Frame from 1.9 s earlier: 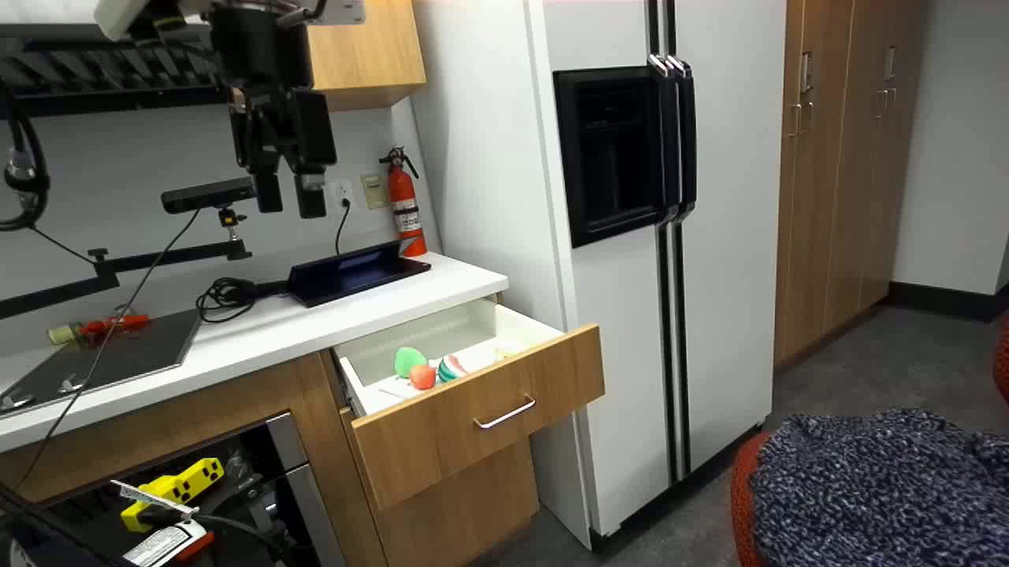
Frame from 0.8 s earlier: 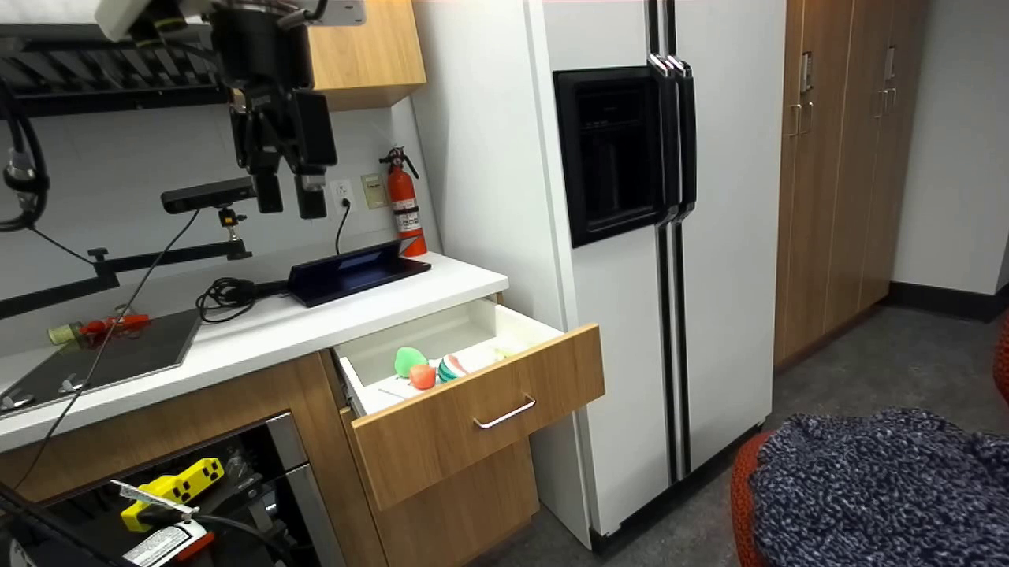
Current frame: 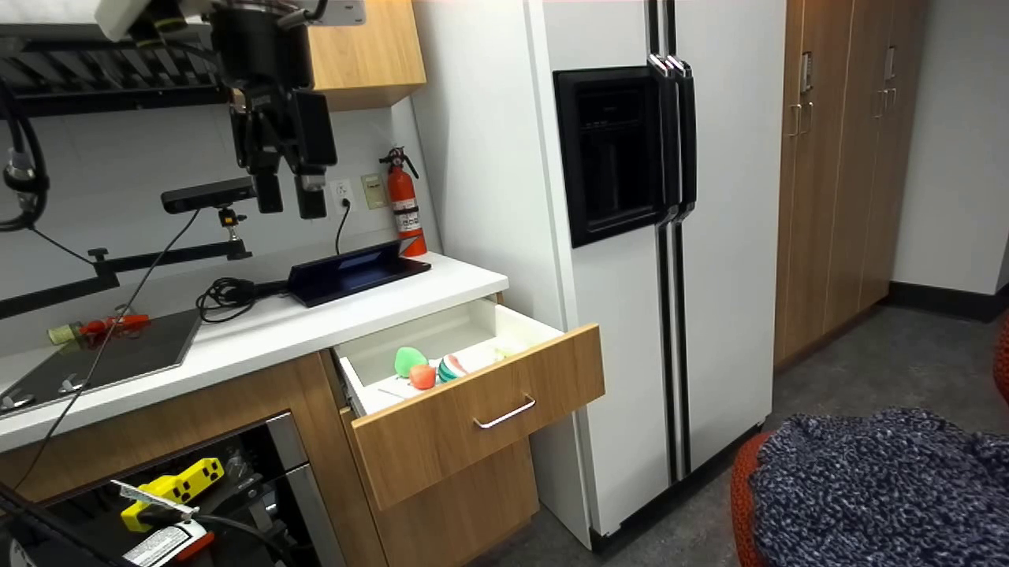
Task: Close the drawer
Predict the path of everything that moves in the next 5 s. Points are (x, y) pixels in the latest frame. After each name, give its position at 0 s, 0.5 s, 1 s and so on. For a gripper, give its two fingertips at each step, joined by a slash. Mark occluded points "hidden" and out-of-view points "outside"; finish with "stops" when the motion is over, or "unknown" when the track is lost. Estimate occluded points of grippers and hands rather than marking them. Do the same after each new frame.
gripper: (313, 216)/(274, 212) (313, 216)/(274, 212) (313, 216)/(274, 212) (313, 216)/(274, 212) (336, 228)/(297, 224) (414, 242)/(372, 240) (416, 245)/(374, 242) (494, 275)/(449, 271) (569, 314)/(521, 307) (568, 315)/(520, 307) (578, 359)/(533, 345)

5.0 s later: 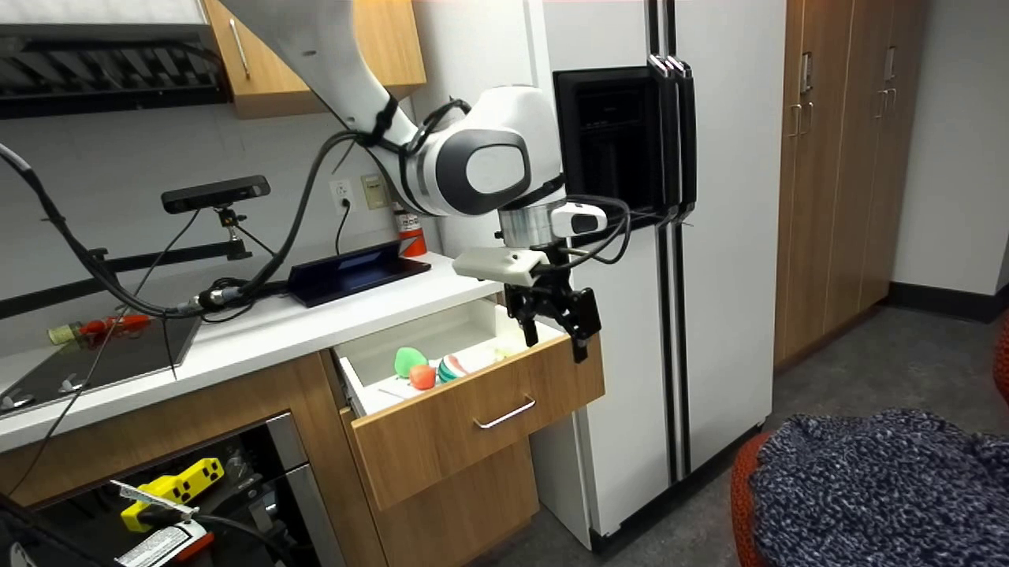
wooden drawer with metal handle: (468, 397) (468, 397) (467, 396) (459, 389) (451, 381) (444, 374) stops
gripper: (578, 359)/(533, 345) (606, 379)/(560, 364) (593, 386)/(561, 374) (558, 368)/(552, 365) (530, 343)/(530, 343) (500, 325)/(500, 325) (504, 316)/(504, 316) (528, 342)/(527, 341) (526, 341)/(526, 341) (508, 351)/(508, 351) (492, 349)/(492, 349)

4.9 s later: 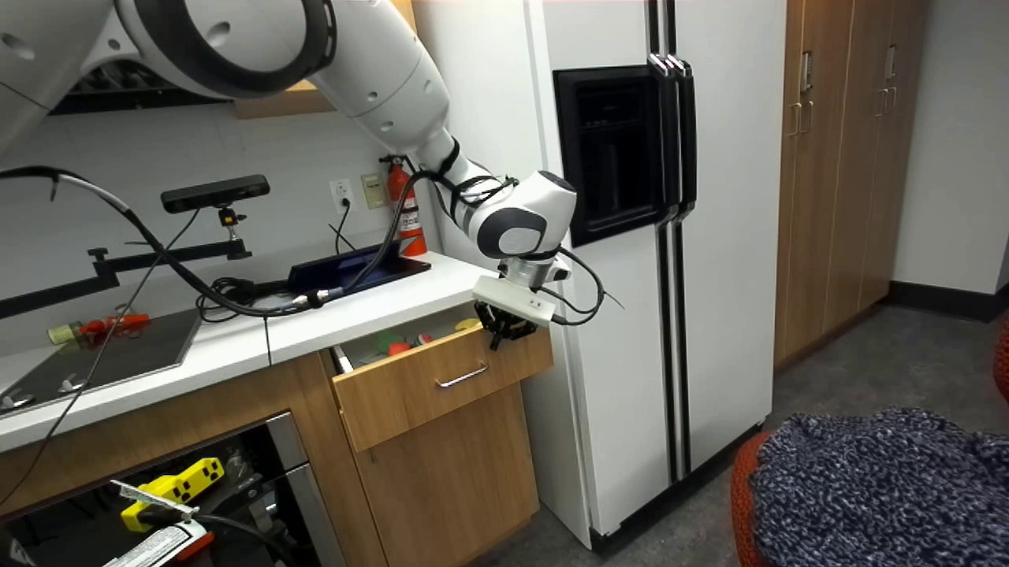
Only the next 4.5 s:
wooden drawer with metal handle: (440, 370) (433, 365) (424, 358) stops
gripper: (495, 350)/(494, 349) (476, 342)/(476, 341) (438, 332)/(438, 331) (428, 324)/(427, 324) (432, 301)/(432, 301) (428, 271)/(427, 271) (425, 249)/(425, 249) (416, 239)/(415, 239) (410, 238)/(407, 239) (422, 232)/(392, 239)

